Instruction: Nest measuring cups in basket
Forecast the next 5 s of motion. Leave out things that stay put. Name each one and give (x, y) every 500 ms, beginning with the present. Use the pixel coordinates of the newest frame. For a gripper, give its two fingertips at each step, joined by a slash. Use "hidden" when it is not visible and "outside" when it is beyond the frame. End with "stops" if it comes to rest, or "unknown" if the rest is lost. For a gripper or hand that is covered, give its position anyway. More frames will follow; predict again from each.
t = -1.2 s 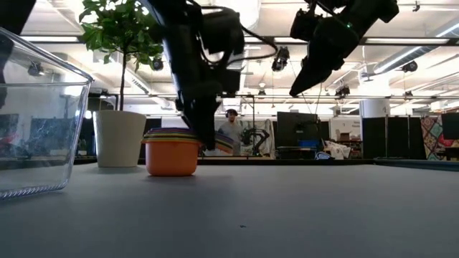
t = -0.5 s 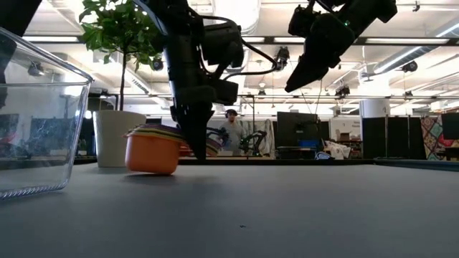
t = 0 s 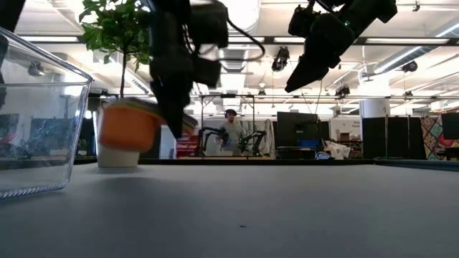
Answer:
stack of colorful measuring cups: (139, 126) (82, 71) (24, 17) (5, 48) hidden (6, 132) stops
robot's left gripper: (179, 140)/(179, 138) (138, 79)/(135, 71) (63, 35)/(53, 21) outside outside outside (26, 23)/outside outside outside outside (74, 10)/(74, 10)
robot's right gripper: (288, 82)/(286, 87) (289, 84)/(287, 89) (289, 86)/(288, 91) (288, 85)/(287, 90) (288, 84)/(288, 90) (288, 84)/(288, 90) (289, 84)/(288, 90) (289, 20)/(282, 30) outside (357, 44)/(357, 44) (351, 63)/(350, 63)

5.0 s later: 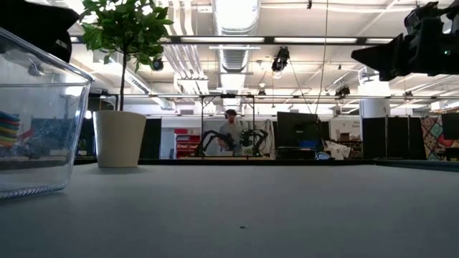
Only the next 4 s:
robot's right gripper: (351, 63)/(350, 63) (350, 78)/(350, 78) stops

